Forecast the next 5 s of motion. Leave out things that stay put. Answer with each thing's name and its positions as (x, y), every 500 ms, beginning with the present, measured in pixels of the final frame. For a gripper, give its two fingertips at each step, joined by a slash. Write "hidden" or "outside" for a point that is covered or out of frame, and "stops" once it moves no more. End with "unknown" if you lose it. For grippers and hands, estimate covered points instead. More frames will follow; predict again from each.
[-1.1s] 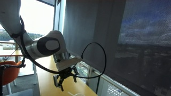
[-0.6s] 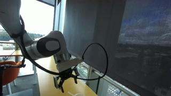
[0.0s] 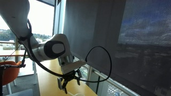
gripper: (79, 85)/(67, 93) (81, 84)/(70, 91) (81, 84)/(70, 91) (77, 85)/(66, 92) (75, 86)/(64, 94) (75, 86)/(63, 94) (76, 87)/(64, 95) (77, 86)/(65, 94) (79, 84)/(68, 92) (87, 81)/(76, 89) (90, 80)/(80, 87)

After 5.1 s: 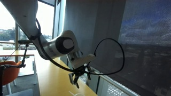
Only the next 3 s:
white plastic utensil: (73, 95) (73, 95) (73, 95) (74, 95) (75, 95) (77, 95) (79, 94)
gripper: (90, 80)/(79, 88) (81, 82)/(70, 89) (78, 83)/(67, 91) (80, 84)/(69, 92) (81, 85)/(69, 92) (86, 83)/(74, 90) (92, 81)/(81, 88)

